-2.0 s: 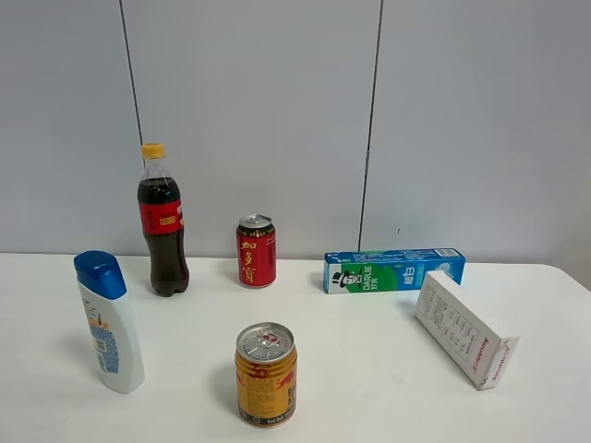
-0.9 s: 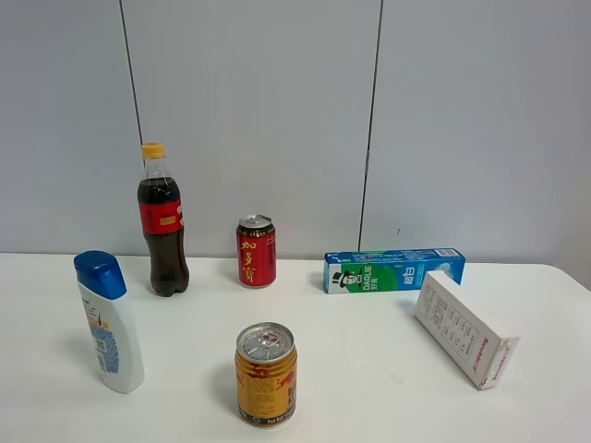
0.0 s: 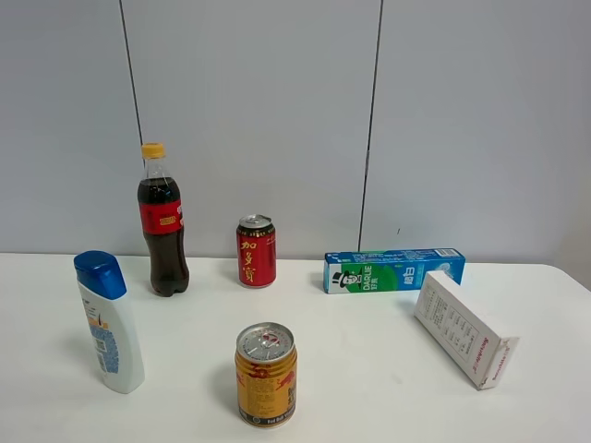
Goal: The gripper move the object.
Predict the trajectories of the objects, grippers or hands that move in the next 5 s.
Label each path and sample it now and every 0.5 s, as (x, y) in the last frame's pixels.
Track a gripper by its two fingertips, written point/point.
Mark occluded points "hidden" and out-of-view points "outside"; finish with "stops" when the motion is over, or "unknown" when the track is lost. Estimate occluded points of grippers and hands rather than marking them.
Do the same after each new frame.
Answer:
black robot gripper: outside outside outside outside outside outside (525, 163)/(529, 168) (485, 113)/(491, 117) (427, 176)/(432, 179) (416, 207)/(439, 194) (386, 229)/(408, 220)

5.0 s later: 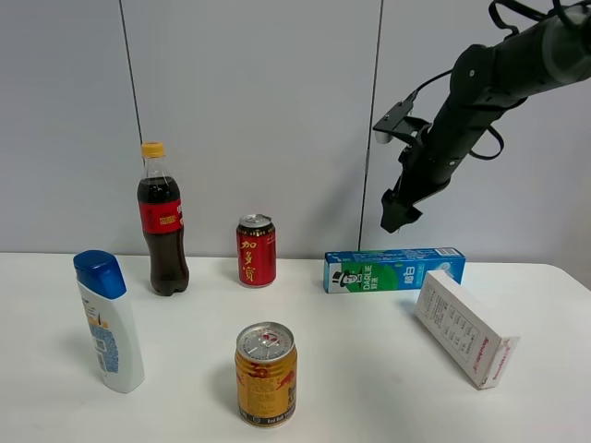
blue and green Darlie toothpaste box: (394, 270) (394, 270) (394, 270) (394, 270) (394, 271) (396, 273) (398, 277) (416, 245) (433, 186) (339, 184) (300, 246)
black robot gripper: (386, 229)/(408, 220) (385, 225)/(406, 218) (371, 244)/(391, 237) (365, 264)/(385, 258) (362, 286)/(380, 280) (361, 290)/(380, 285) (363, 280)/(383, 273) (377, 246)/(396, 237) (389, 184)/(409, 170) (301, 186)/(325, 170) (266, 252)/(291, 236)

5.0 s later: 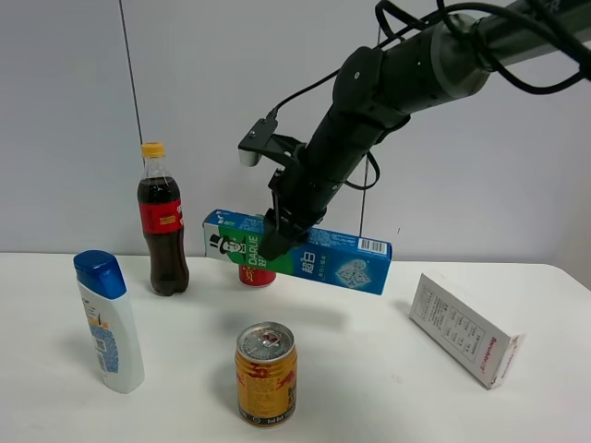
blue and green Darlie toothpaste box: (297, 252) (287, 277) (277, 303) (274, 309) (274, 311) (275, 317) stops
black robot gripper: (264, 258)/(289, 242) (256, 284)/(278, 272) (248, 310)/(268, 303) (245, 318)/(265, 309) (240, 316)/(263, 306) (231, 312)/(258, 298) (221, 272)/(260, 253) (227, 204)/(286, 180) (268, 138)/(332, 120) (373, 79)/(443, 60) (472, 82)/(549, 61)

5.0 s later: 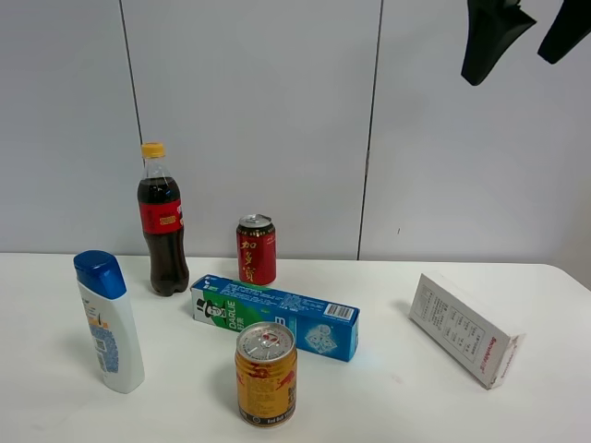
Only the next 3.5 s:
black robot gripper: (472, 82)/(549, 61) (532, 86)/(589, 65) outside outside outside outside outside outside

